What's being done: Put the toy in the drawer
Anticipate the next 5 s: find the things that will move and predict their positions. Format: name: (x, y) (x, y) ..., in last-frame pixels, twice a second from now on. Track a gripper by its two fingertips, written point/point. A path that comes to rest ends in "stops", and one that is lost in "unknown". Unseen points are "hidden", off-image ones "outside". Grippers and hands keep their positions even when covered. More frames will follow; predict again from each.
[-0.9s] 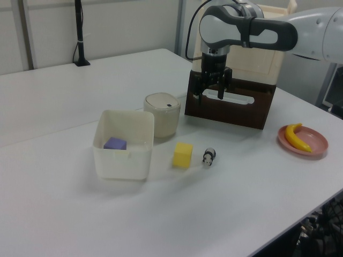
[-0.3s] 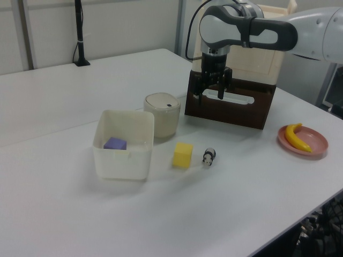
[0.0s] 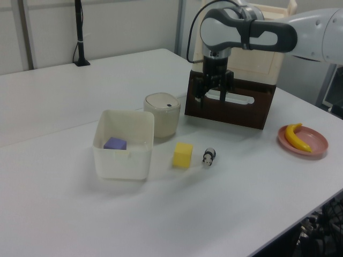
black and white toy animal: (210, 156) (210, 156) (210, 156) (211, 153) (214, 112) (223, 80) (232, 71) (228, 79) (227, 86) stops
gripper: (222, 101)/(201, 107) (227, 124)/(206, 128) (223, 149)/(202, 152) (216, 157)/(206, 158) (214, 130)/(204, 130) (226, 79)/(218, 78) (234, 67)/(228, 71) (235, 70)/(230, 76) (236, 69)/(225, 82) (228, 76)/(211, 84) (220, 94)/(198, 98)

